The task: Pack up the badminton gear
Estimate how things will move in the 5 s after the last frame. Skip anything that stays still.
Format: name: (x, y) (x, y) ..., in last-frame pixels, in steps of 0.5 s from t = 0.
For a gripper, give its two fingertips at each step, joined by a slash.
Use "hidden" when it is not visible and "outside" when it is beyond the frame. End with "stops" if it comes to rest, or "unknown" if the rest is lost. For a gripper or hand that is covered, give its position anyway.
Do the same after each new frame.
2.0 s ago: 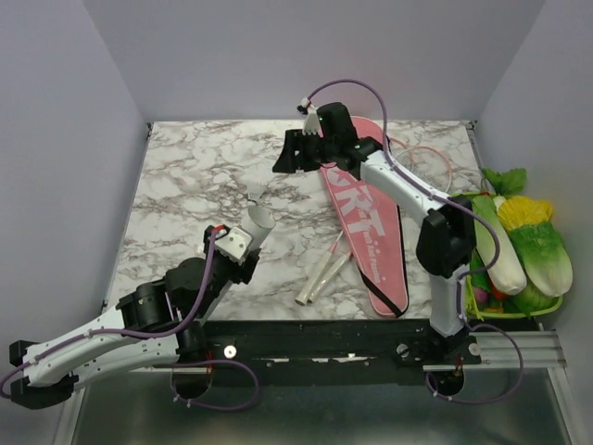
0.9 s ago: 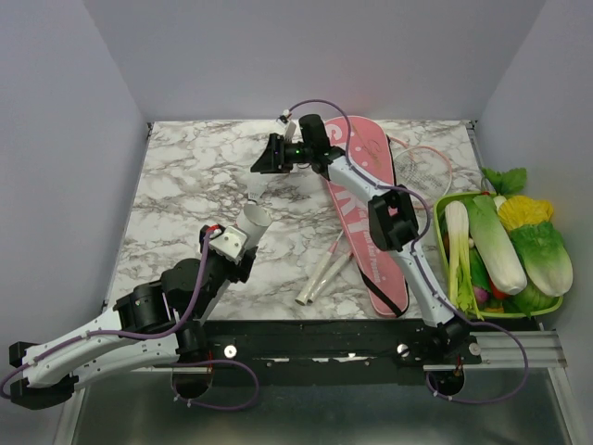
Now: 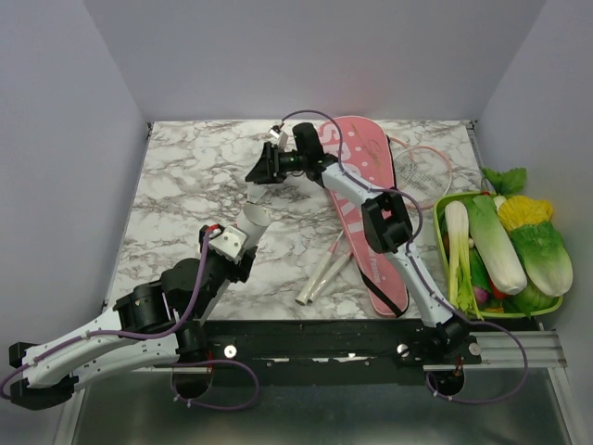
white shuttlecock tube: (226, 271) (226, 271) (228, 272) (241, 280) (247, 285) stops
white shuttlecock: (255, 192) (257, 193) (275, 198) (294, 198) (312, 213) (306, 233) hidden hidden hidden hidden hidden
robot's left gripper: (233, 231)/(256, 246) (233, 231)/(256, 246) (235, 232)/(258, 247) (262, 244)/(281, 263) (272, 251)/(288, 274) (272, 253)/(287, 276) stops
robot's right gripper: (245, 181)/(253, 184) (253, 201)/(257, 203) (267, 209)/(267, 209) (290, 200)/(290, 200) (313, 219)/(313, 219) (302, 244)/(302, 244) (281, 262)/(281, 262) (275, 259)/(278, 251) (298, 253)/(306, 239) (326, 233)/(343, 226) (346, 220)/(361, 220)

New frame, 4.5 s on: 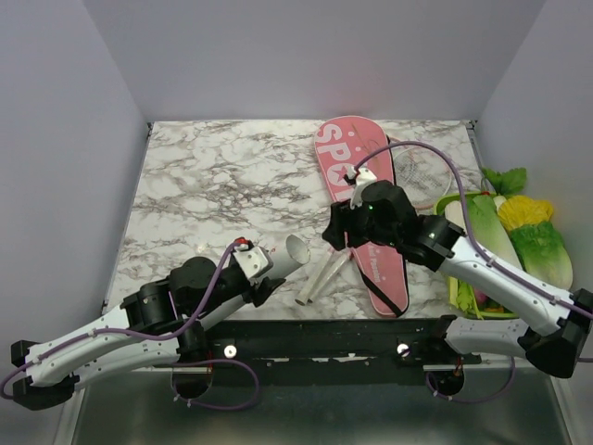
white shuttlecock: hidden hidden (363, 204) (363, 204) (363, 204) (363, 204) (350, 194) (321, 224) (311, 258) (306, 265) hidden
robot's left gripper: (272, 255)/(286, 278) (270, 254)/(284, 278) (269, 254)/(283, 277) (272, 254)/(287, 277) (273, 254)/(288, 277) (273, 254)/(288, 277) (275, 255)/(290, 278) (280, 259)/(293, 283) (283, 265)/(294, 291) stops
robot's right gripper: (325, 233)/(342, 226) (346, 221)/(361, 221) (347, 190)/(361, 191) (350, 194)/(363, 195) (355, 200)/(359, 201) (358, 201)/(358, 201) (340, 191)/(340, 191) (316, 232)/(316, 232) (307, 268)/(307, 268) (304, 272)/(304, 272) (306, 273)/(306, 273)

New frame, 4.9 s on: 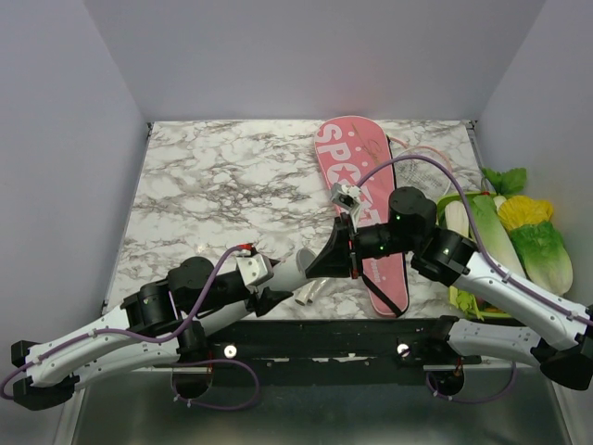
white shuttlecock tube: (253, 296) (253, 297) (252, 297) (252, 297) (251, 297) (253, 285) (253, 254) (223, 208) (196, 206) (178, 208) (172, 210)
robot's left gripper: (284, 266)/(294, 292) (284, 266)/(294, 293) (284, 268)/(294, 294) (283, 268)/(293, 294) (280, 268)/(289, 295) (275, 263)/(287, 289) (284, 211)/(302, 234) (235, 147)/(256, 157) (197, 154)/(217, 158) (171, 167)/(198, 171) (176, 132)/(208, 137)
robot's right gripper: (306, 273)/(306, 273) (305, 275)/(305, 275) (304, 282)/(303, 277) (299, 273)/(298, 265) (302, 265)/(302, 258) (305, 267)/(305, 262) (333, 232)/(338, 226) (329, 235)/(335, 232) (312, 252)/(320, 248) (300, 258)/(314, 252) (302, 242)/(320, 237)

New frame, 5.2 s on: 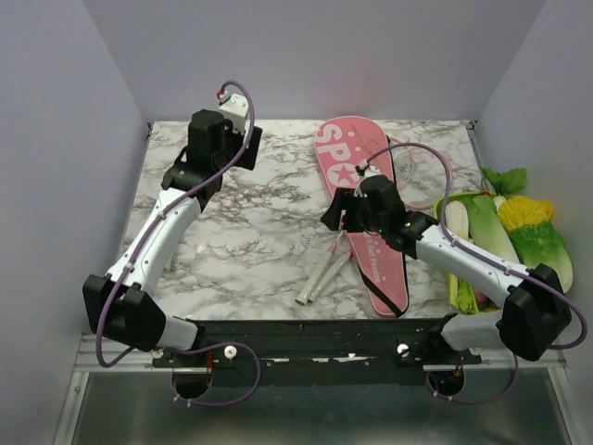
pink racket bag: (364, 206) (364, 206) (364, 206) (362, 205) (355, 200) (329, 196) (298, 198) (285, 198) stops
robot's left gripper: (218, 135)/(250, 145) (251, 178)/(281, 192) (260, 225)/(286, 241) (261, 226)/(286, 243) (263, 228)/(288, 246) (269, 228)/(292, 245) (263, 222)/(287, 240) (256, 231)/(283, 247) (259, 244)/(282, 261) (264, 252)/(279, 265) (274, 261)/(274, 261)
robot's right gripper: (323, 217)/(342, 218) (374, 201)/(394, 208) (389, 220)/(408, 231) (391, 236)/(393, 237) (387, 219)/(387, 219) (334, 211)/(334, 211) (296, 211)/(305, 218) (318, 211)/(331, 216) (329, 227)/(342, 230) (330, 234)/(340, 235) (330, 233)/(339, 234)

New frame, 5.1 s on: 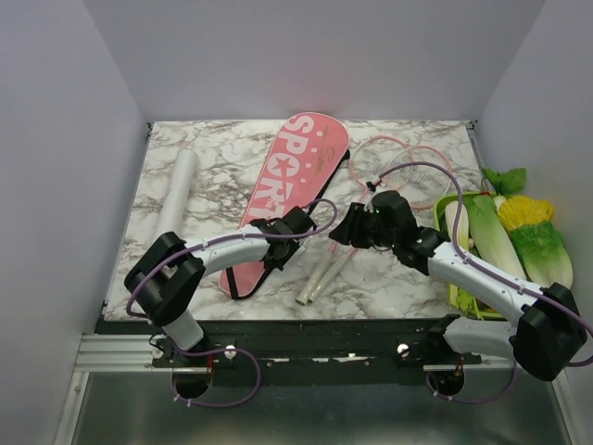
pink badminton racket: (380, 222) (380, 222) (380, 222) (380, 222) (380, 222) (380, 221) (383, 223) (371, 256) (374, 277) (362, 282) (329, 244)
robot's left gripper: (275, 260)/(275, 260) (281, 244)/(281, 244) (275, 240)/(275, 240) (277, 238)/(277, 238) (277, 238)/(277, 238) (276, 239)/(276, 239) (276, 236)/(276, 236) stops
robot's right gripper: (330, 234)/(340, 235) (338, 228)/(355, 232) (342, 206)/(359, 212) (359, 210)/(376, 218) (367, 223)/(382, 231) (378, 228)/(378, 228) (380, 226)/(380, 226) (373, 258)/(373, 258) (382, 283)/(382, 283) (363, 283)/(363, 283) (320, 233)/(320, 233)

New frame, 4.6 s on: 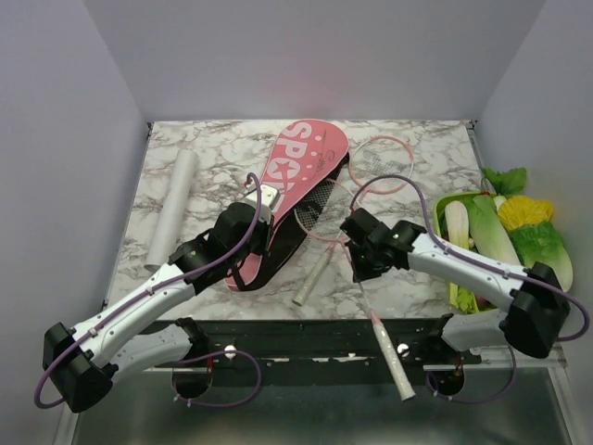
pink badminton racket: (358, 280) (325, 239) (302, 212) (299, 213) (299, 213) (299, 213) (299, 213) (295, 211) (290, 209) stops
robot's left gripper: (273, 231)/(273, 231) (276, 233)/(276, 233) (280, 236)/(280, 236) (281, 238)/(281, 238) (282, 239)/(282, 239) (279, 238)/(279, 238) (283, 237)/(283, 237) (284, 245)/(284, 245) (290, 252)/(290, 252) stops
robot's right gripper: (357, 278)/(357, 278) (318, 227)/(318, 227) (295, 206)/(301, 208) (312, 212)/(324, 214) (313, 258)/(324, 258) (306, 267)/(316, 268) (299, 267)/(308, 268) (299, 267)/(303, 268) (284, 254)/(287, 256) (282, 252)/(289, 255) (298, 253)/(305, 255)

